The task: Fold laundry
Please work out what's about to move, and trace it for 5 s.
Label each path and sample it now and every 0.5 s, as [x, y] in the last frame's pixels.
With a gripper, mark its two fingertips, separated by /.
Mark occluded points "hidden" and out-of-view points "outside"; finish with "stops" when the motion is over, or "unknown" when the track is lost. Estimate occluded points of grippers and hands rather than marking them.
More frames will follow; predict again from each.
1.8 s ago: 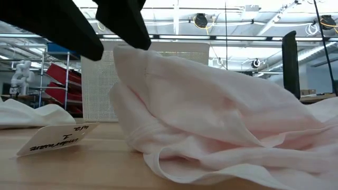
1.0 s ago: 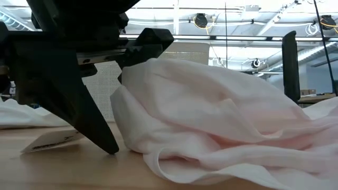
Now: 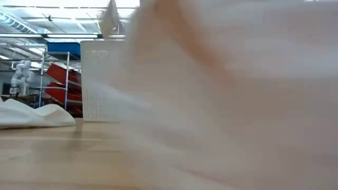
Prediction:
pink garment: [227, 84] [145, 21] [141, 13] [145, 37] [149, 61] hidden hidden hidden hidden hidden hidden
white perforated laundry basket: [145, 82] [145, 82] [145, 82] [145, 82] [145, 82] [145, 82] [145, 82] [145, 82] [141, 81] [138, 80] [137, 79]
robot's left gripper: outside outside outside outside [146, 44]/[146, 44] [155, 72]/[155, 72] [157, 93]/[158, 93] [160, 100]/[160, 100] [153, 71]/[155, 72] [139, 35]/[141, 32] [89, 10]/[84, 1]

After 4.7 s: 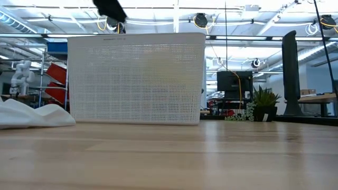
white garment: [27, 115] [27, 115] [27, 115] [27, 115] [27, 116] [33, 110] [46, 90] [49, 43] [71, 29] [78, 29] [79, 29]
robot's left gripper: [127, 19]/[127, 15] [54, 2]/outside [25, 57]/[8, 41] [54, 88]/[46, 82] [60, 104]/[52, 103] [55, 119]/[49, 121] [82, 53]/[82, 52] outside outside outside outside

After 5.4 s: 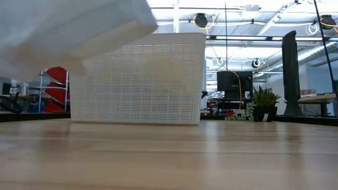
white garment: [61, 27] [61, 29] [58, 36] [52, 39] [41, 29] [52, 39] [39, 35] [53, 39] [99, 45] [140, 60] [121, 84]
robot's left gripper: outside outside outside outside outside outside outside outside outside [94, 5]/[94, 5] [89, 49]/[89, 49]
robot's right gripper: outside [146, 5]/[154, 9] outside outside/[121, 5] outside outside outside outside outside [155, 10]/[155, 10] [141, 57]/[141, 57]

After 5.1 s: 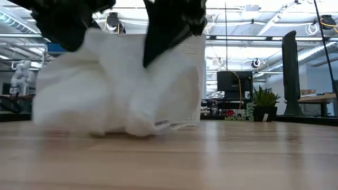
white garment: [117, 89] [109, 92] [100, 94] [95, 97] [95, 100] [95, 103] [95, 104] [92, 96] [92, 97] [94, 103] [95, 106]
robot's left gripper: [101, 53]/[101, 53] [63, 72]/[45, 56] [64, 29]/[48, 7] [102, 10]/outside [112, 48]/[108, 32] [127, 65]/[128, 57] [125, 65]/[125, 64] [115, 46]/[115, 46] [107, 57]/[107, 57] [105, 61]/[104, 60] [124, 50]/[114, 52]
robot's right gripper: [144, 63]/[144, 63] [151, 78]/[151, 78] [152, 77]/[152, 77] [135, 73]/[135, 73] [129, 70]/[129, 70] [128, 69]/[128, 69] [127, 69]/[127, 69] [139, 61]/[139, 61] [157, 32]/[157, 32] [149, 19]/[149, 19] [148, 17]/[149, 19]

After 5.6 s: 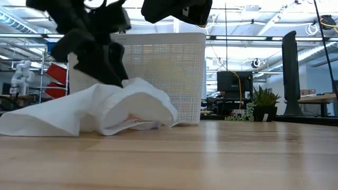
white garment: [96, 109] [92, 109] [89, 110] [95, 44] [116, 12] [137, 37] hidden hidden hidden hidden hidden
white perforated laundry basket: [137, 79] [137, 79] [137, 79] [137, 79] [137, 79] [137, 79] [137, 79] [140, 80] [145, 80] [148, 81] [151, 81]
robot's left gripper: [130, 80]/[121, 84] [126, 139]/[117, 149] [119, 126]/[118, 127] [114, 1]/[113, 0] outside [139, 18]/[139, 18] [152, 41]/[152, 41] [160, 72]/[160, 71] [172, 69]/[173, 69] [170, 64]/[173, 62] [151, 26]/[154, 22]
robot's right gripper: [148, 17]/[149, 19] [147, 16]/[148, 19] [149, 17]/[150, 19] [218, 34]/[218, 36] [214, 37]/[213, 38] [182, 40]/[182, 41] outside outside [215, 7]/[215, 8] [215, 6]/[215, 6] [215, 3]/[214, 4]

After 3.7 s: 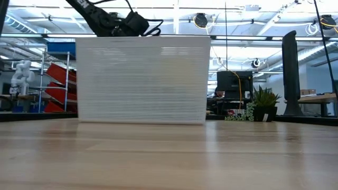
white perforated laundry basket: [143, 80] [146, 81] [149, 81] [152, 81] stops
robot's left gripper: [165, 73]/[166, 73] [173, 65]/[175, 64] [163, 48]/[166, 46] [138, 14]/[140, 9] [112, 8]/[112, 0] [99, 16]/[97, 8] [99, 34]/[96, 26] [95, 12]/[90, 2] outside [88, 22]/[81, 14] [89, 41]/[83, 35]
robot's right gripper: outside [216, 11]/[216, 11] [215, 6]/[215, 6] outside outside [218, 19]/[218, 20] [232, 45]/[232, 46] [234, 50]/[234, 51] [234, 50]/[234, 51] [232, 53]/[232, 53] [233, 59]/[233, 59]

